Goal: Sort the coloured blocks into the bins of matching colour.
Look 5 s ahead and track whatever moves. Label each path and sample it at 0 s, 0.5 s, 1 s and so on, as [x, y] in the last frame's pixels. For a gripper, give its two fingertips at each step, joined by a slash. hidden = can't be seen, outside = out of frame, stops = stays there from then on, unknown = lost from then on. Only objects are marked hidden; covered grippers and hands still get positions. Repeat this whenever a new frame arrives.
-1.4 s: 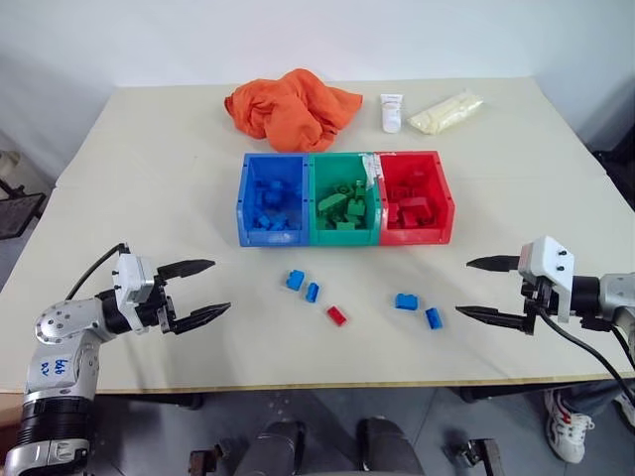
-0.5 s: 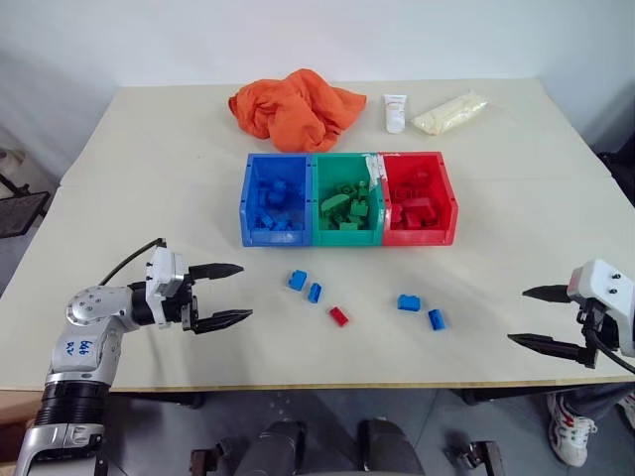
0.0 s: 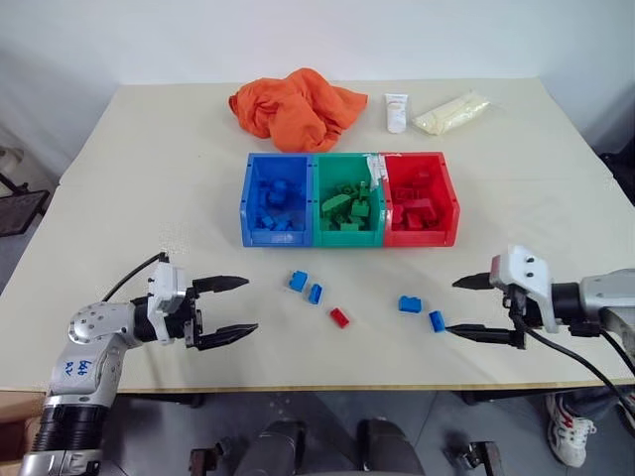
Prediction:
narrow blue block: [437, 321] [406, 277] [376, 233] [319, 190] [266, 198] [249, 201] [255, 199] [259, 198] [260, 198] [254, 200] [247, 201]
wide blue block: [410, 304] [407, 303] [403, 302] [398, 300] [389, 299] [389, 298] [393, 298] [391, 292] [369, 262] [292, 210] [265, 203]
red block: [339, 317] [336, 317] [333, 317] [328, 317] [321, 318] [320, 318] [324, 316] [327, 315] [327, 315] [324, 317] [320, 318]
narrow blue block: [315, 294] [312, 294] [309, 294] [304, 295] [295, 296] [294, 296] [299, 294] [302, 293] [302, 293] [299, 294] [294, 295]
wide blue block: [298, 281] [294, 281] [291, 281] [286, 283] [277, 284] [277, 284] [281, 283] [285, 282] [285, 282] [281, 282] [276, 284]
left gripper: [249, 281]/[259, 325] [247, 276]/[258, 320] [244, 271]/[257, 315] [242, 265]/[257, 308] [246, 251]/[261, 295] [251, 248]/[265, 293] [247, 259]/[259, 304] [246, 267]/[257, 313] [243, 270]/[256, 315] [248, 263]/[262, 309] [249, 259]/[264, 305]
right gripper: [451, 285]/[443, 328] [417, 251]/[407, 287] [383, 217]/[371, 245] [317, 181]/[305, 202] [287, 150]/[268, 184] [313, 171]/[299, 213] [377, 239]/[369, 279] [399, 276]/[394, 312] [371, 250]/[363, 274] [292, 201]/[287, 219] [280, 176]/[276, 216]

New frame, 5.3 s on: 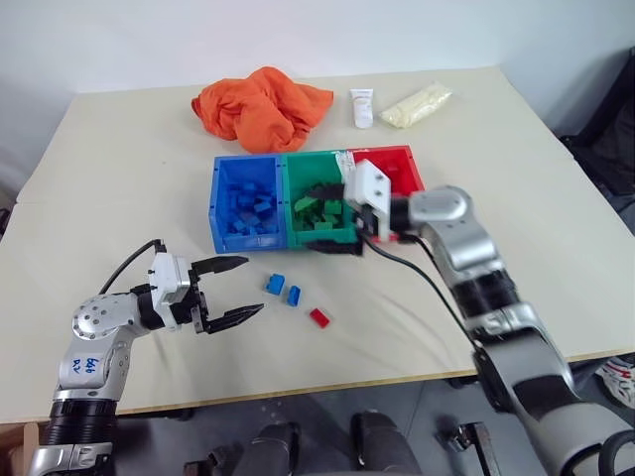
narrow blue block: [246, 201] [251, 200] [257, 199] [261, 198] [261, 198] [261, 198] [262, 198] [261, 198] [261, 198] [256, 199] [251, 200]
wide blue block: [263, 206] [268, 206] [272, 206] [276, 205] [277, 205] [277, 205] [277, 205] [277, 205] [277, 205] [272, 206] [267, 206]
red block: [319, 318] [322, 318] [326, 317] [332, 315] [352, 303] [378, 283] [369, 287] [371, 288] [383, 261] [391, 224] [391, 201]
wide blue block: [275, 285] [279, 284] [283, 282] [287, 282] [287, 282] [287, 282] [287, 282] [287, 282] [287, 282] [283, 282] [280, 283]
left gripper: [249, 259]/[264, 304] [247, 266]/[262, 312] [245, 274]/[260, 320] [243, 279]/[258, 325] [244, 273]/[259, 320] [247, 266]/[262, 311] [251, 265]/[266, 310] [252, 265]/[267, 310] [254, 258]/[269, 303] [259, 253]/[272, 299] [263, 253]/[274, 300]
right gripper: [305, 193]/[302, 244] [308, 231]/[306, 279] [311, 269]/[310, 313] [316, 300]/[316, 336] [332, 298]/[331, 309] [362, 270]/[359, 287] [370, 255]/[359, 295] [363, 276]/[357, 297] [370, 253]/[367, 265] [387, 196]/[374, 219] [400, 150]/[376, 188]

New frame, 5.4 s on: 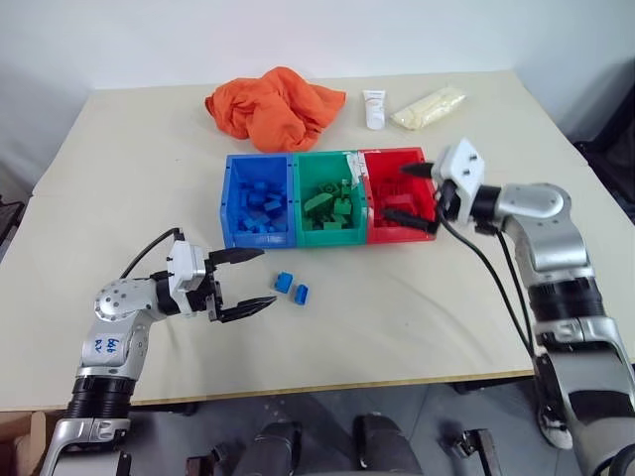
narrow blue block: [256, 199] [252, 200] [261, 199] [268, 198] [268, 198] [268, 198] [268, 198] [270, 198] [267, 198] [265, 198] [259, 198]
wide blue block: [272, 205] [268, 206] [277, 205] [283, 204] [284, 204] [284, 204] [283, 204] [285, 204] [284, 204] [280, 205] [275, 205]
red block: [393, 201] [389, 201] [398, 202] [404, 202] [405, 202] [405, 202] [404, 202] [406, 202] [404, 202] [401, 202] [396, 201]
narrow blue block: [301, 295] [298, 295] [305, 294] [309, 293] [310, 293] [311, 290] [315, 282] [319, 248] [274, 183] [269, 186] [263, 186]
left gripper: [265, 251]/[277, 297] [252, 286]/[270, 326] [260, 284]/[281, 324] [284, 269]/[307, 309] [306, 271]/[327, 309] [310, 276]/[323, 301] [313, 278]/[317, 287] [315, 244]/[318, 252] [261, 177]/[274, 192] [230, 224]/[251, 257] [199, 309]/[208, 348]
right gripper: [400, 169]/[380, 211] [417, 261]/[416, 304] [412, 263]/[412, 308] [412, 265]/[411, 312] [426, 270]/[417, 316] [431, 269]/[418, 315] [433, 267]/[419, 312] [437, 259]/[422, 304] [456, 233]/[436, 277] [454, 234]/[438, 278] [440, 246]/[435, 294]

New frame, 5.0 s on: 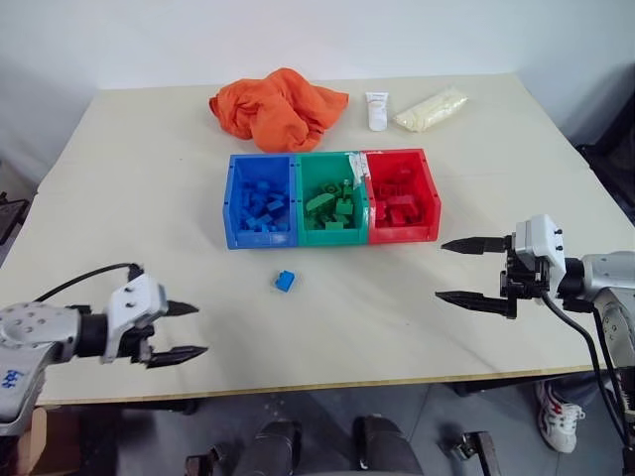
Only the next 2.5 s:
wide blue block: [285, 281] [288, 281] [289, 280] [281, 256] [272, 226] [264, 196]
left gripper: [199, 309]/[208, 348] [202, 297]/[212, 337] [282, 265]/[298, 297] [277, 237]/[296, 268] [268, 202]/[292, 233] [260, 167]/[289, 198]
right gripper: [440, 246]/[435, 294] [440, 258]/[442, 308] [442, 262]/[440, 311] [445, 260]/[440, 309] [446, 255]/[439, 304] [446, 250]/[439, 299]

